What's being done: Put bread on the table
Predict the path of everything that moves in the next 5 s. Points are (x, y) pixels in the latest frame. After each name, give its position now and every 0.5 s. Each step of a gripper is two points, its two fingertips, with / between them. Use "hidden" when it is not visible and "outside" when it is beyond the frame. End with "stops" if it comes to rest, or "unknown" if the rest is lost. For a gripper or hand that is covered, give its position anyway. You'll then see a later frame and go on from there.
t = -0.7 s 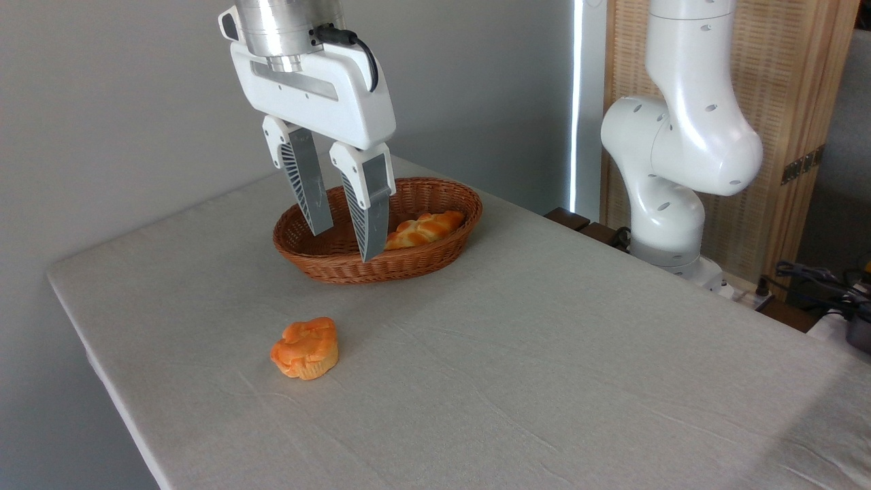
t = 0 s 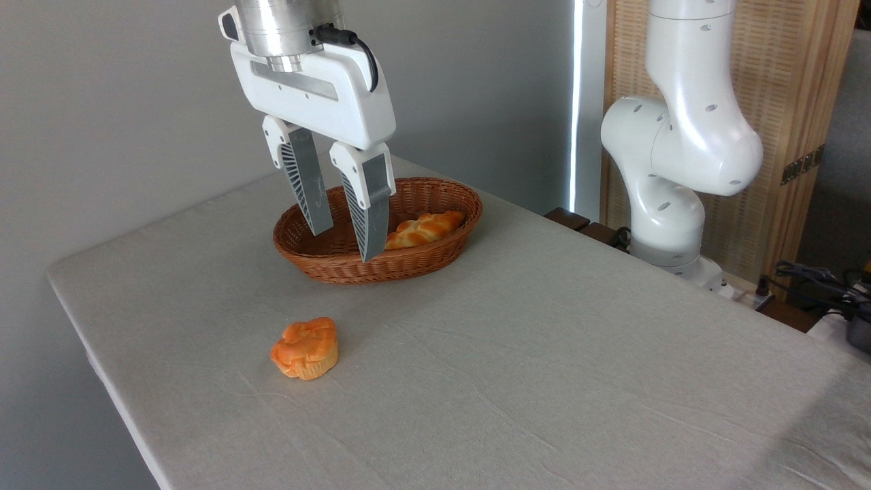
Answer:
braided bread loaf: (423, 233) (423, 233) (423, 233) (423, 233) (423, 233) (423, 233) (423, 233) (423, 233) (423, 233) (422, 233) (405, 227)
robot gripper: (323, 231)/(372, 259) (338, 234)/(387, 260) (361, 196)/(404, 223) (381, 184)/(417, 213) (394, 192)/(422, 222) (405, 208)/(433, 238) (410, 218)/(438, 245) (412, 220)/(438, 247) (413, 221)/(437, 246) (415, 225)/(433, 243) (403, 217)/(419, 232)

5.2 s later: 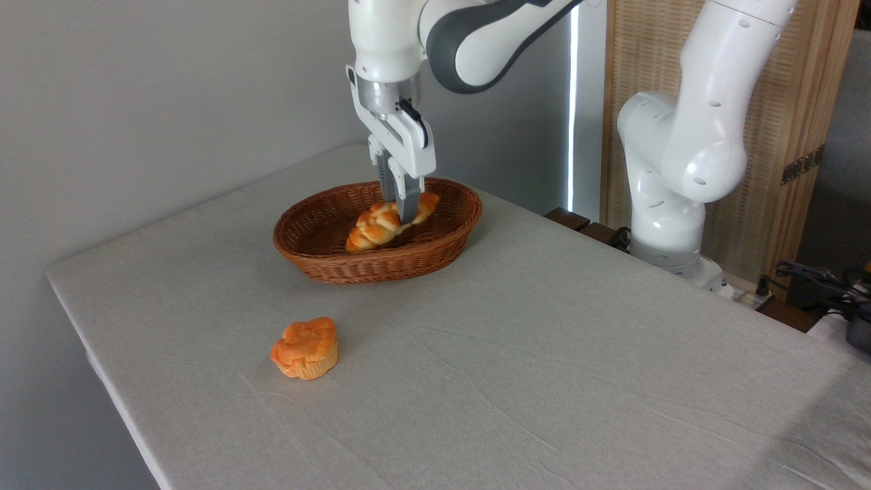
braided bread loaf: (391, 222) (374, 212) (384, 228) (423, 290) (415, 338) (408, 360) stops
robot gripper: (392, 208)/(408, 223) (378, 196)/(393, 211) (384, 211)/(405, 227) (421, 270)/(449, 286) (406, 303)/(444, 324) (384, 308)/(429, 331) (358, 282)/(409, 305) (311, 211)/(367, 237) (294, 227)/(348, 251) (299, 231)/(352, 257) (304, 230)/(351, 259)

